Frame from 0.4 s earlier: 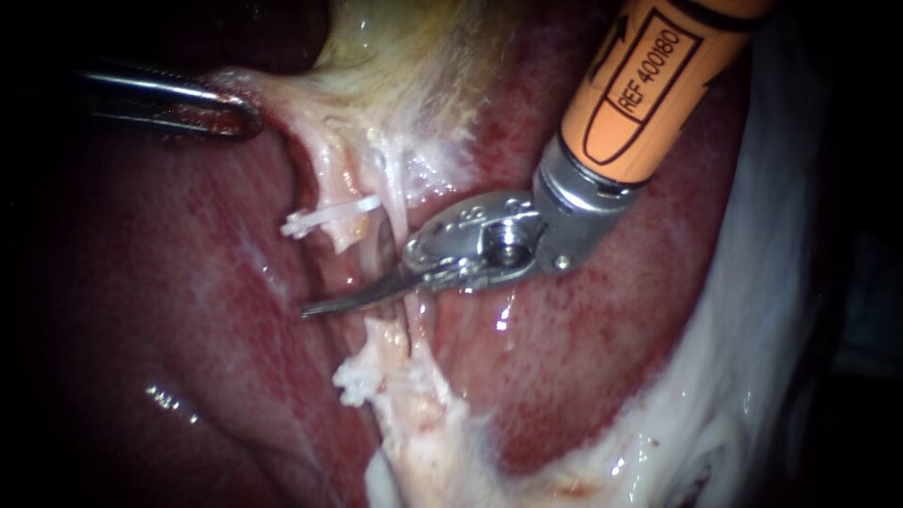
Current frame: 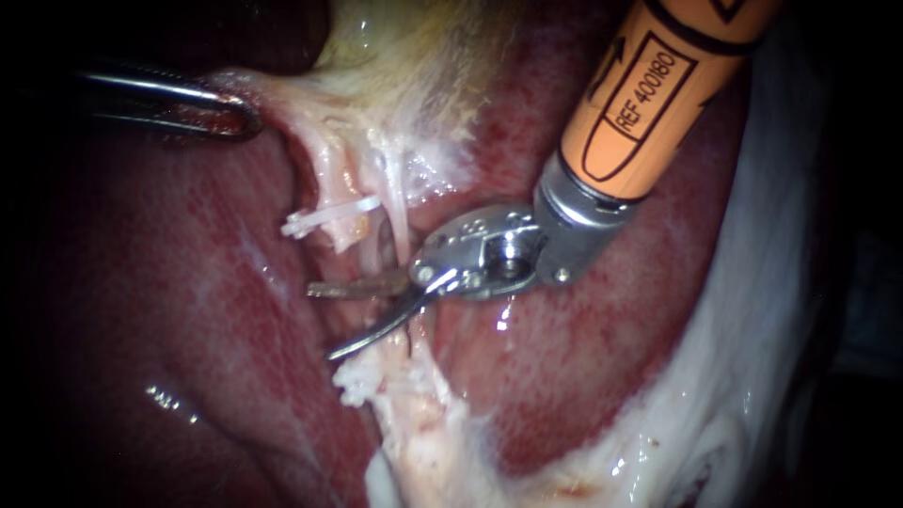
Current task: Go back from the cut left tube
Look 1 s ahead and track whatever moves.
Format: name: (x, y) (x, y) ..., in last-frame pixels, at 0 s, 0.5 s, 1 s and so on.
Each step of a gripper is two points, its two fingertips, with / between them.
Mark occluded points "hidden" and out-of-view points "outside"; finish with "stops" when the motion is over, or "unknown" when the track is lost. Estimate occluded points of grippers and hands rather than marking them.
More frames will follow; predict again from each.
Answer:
right gripper: (309, 289)/(330, 357) (378, 309)/(401, 384) (569, 255)/(576, 341)

